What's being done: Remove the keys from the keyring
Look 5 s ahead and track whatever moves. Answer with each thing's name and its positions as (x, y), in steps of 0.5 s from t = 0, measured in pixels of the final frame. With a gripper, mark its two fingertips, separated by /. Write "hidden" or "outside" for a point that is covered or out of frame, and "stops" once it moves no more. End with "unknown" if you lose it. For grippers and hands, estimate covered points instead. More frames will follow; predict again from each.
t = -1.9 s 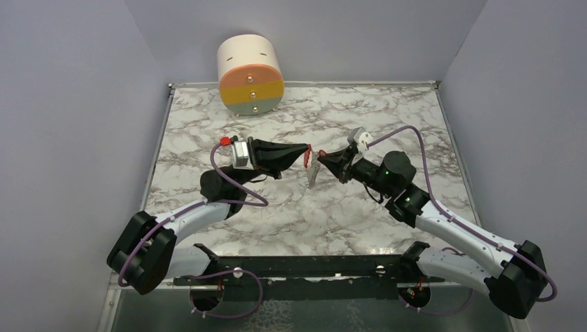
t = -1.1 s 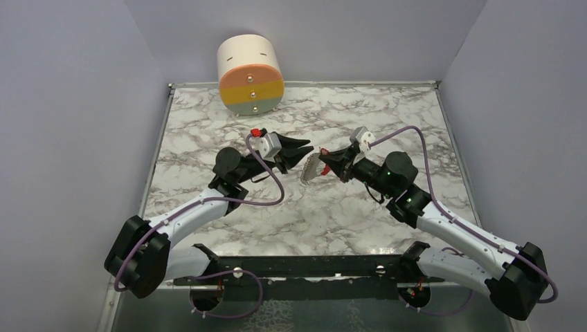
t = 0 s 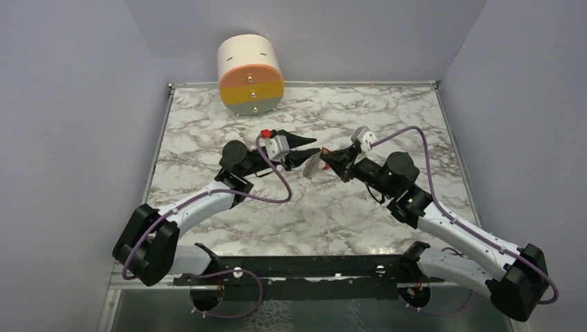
metal keyring holder with red handle: (315, 164) (316, 166) (317, 167) (316, 170) (312, 181) (309, 191) (309, 196) (308, 194) (311, 189) (308, 188) (306, 191)
key with red tag: (325, 150) (325, 150) (325, 151) (326, 155) (322, 164) (318, 177) (317, 181) (317, 181) (317, 178) (316, 172) (315, 171)
robot's left gripper: (318, 141)/(321, 149) (320, 147)/(322, 155) (312, 145)/(315, 153) (307, 129)/(311, 137) (298, 122)/(303, 130) (298, 156)/(299, 166) (309, 172)/(307, 182) (315, 177)/(313, 184) (315, 176)/(315, 177) (308, 169)/(308, 169) (304, 167)/(304, 167)
robot's right gripper: (320, 155)/(321, 154) (321, 155)/(321, 153) (321, 154)/(322, 153) (321, 157)/(322, 155) (317, 168)/(318, 166) (313, 182)/(313, 181) (313, 185)/(313, 184) (313, 186)/(313, 184) (313, 184)/(313, 182) (313, 176)/(314, 174) (313, 173)/(314, 171)

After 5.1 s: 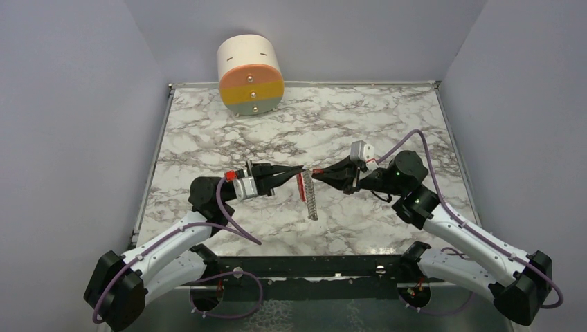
robot's right gripper: (313, 173)/(313, 171) (313, 172)/(313, 170) (313, 169)/(315, 160) (317, 149)/(319, 143) (318, 159)/(320, 153) (314, 167)/(315, 161) (311, 169)/(312, 163) (313, 167)/(313, 165) (313, 165)/(314, 163) (315, 161)/(315, 160) (315, 160)/(316, 159)

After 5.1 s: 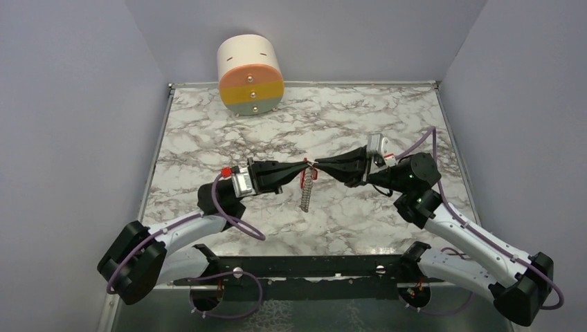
metal keyring holder with red handle: (305, 184) (303, 178) (304, 181) (303, 183) (304, 174) (301, 171) (283, 169) (277, 165) (275, 167) (273, 169) (271, 171)
key with red tag: (314, 172) (311, 172) (310, 171) (310, 172) (309, 206) (302, 254) stops
robot's left gripper: (308, 161)/(308, 162) (303, 164)/(303, 164) (302, 161)/(302, 161) (305, 160)/(305, 160) (307, 158)/(307, 159) (303, 156)/(303, 156) (283, 143)/(283, 143) (279, 144)/(279, 144) (277, 150)/(277, 150) (276, 154)/(276, 154) (270, 154)/(270, 154)
robot's right gripper: (315, 161)/(315, 160) (314, 162)/(315, 161) (313, 163)/(313, 161) (311, 163)/(312, 161) (312, 167)/(314, 159) (318, 166)/(320, 159) (320, 197)/(322, 193) (311, 248)/(313, 245) (312, 255)/(315, 250) (303, 253)/(308, 245) (289, 251)/(295, 243)

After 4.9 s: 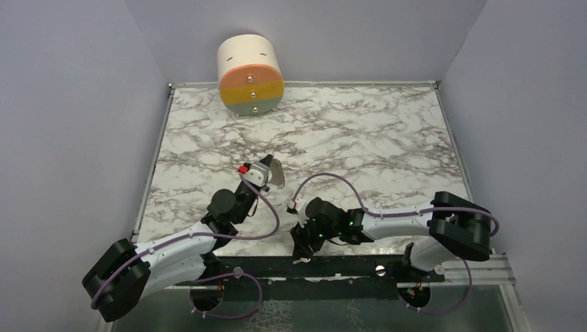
metal keyring holder with red handle: (273, 172) (265, 170) (266, 169) (261, 166) (265, 168) (266, 172) (265, 178) (267, 177) (263, 175) (265, 178) (276, 173)
robot's left gripper: (272, 154)/(272, 155) (264, 152)/(264, 152) (265, 152)/(265, 152) (260, 151)/(261, 151) (263, 153)/(263, 153) (263, 156)/(263, 156) (263, 160)/(263, 160) (265, 162)/(265, 162) (263, 161)/(263, 161) (265, 162)/(265, 162) (277, 156)/(277, 156)
robot's right gripper: (294, 254)/(300, 244) (287, 248)/(295, 241) (296, 250)/(304, 243) (291, 255)/(299, 249) (313, 244)/(323, 238) (314, 248)/(324, 242) (312, 271)/(321, 260) (304, 266)/(317, 252) (302, 260)/(304, 258) (308, 246)/(309, 245) (317, 182)/(319, 182)

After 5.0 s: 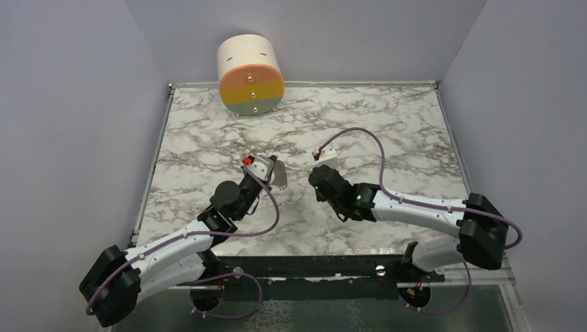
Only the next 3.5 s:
metal keyring holder with red handle: (276, 173) (290, 175) (290, 184) (286, 178) stops
robot's left gripper: (276, 156)/(276, 156) (293, 155)/(293, 155) (285, 153)/(286, 153) (286, 151)/(286, 151) (287, 143)/(295, 146) (272, 131)/(281, 134) (246, 135)/(259, 138) (244, 141)/(257, 143)
robot's right gripper: (317, 183)/(318, 182) (324, 158)/(325, 158) (329, 161)/(330, 160) (327, 160)/(328, 160) (324, 160)/(331, 158) (329, 134)/(353, 128) (361, 133)/(391, 133) (386, 135)/(416, 143)

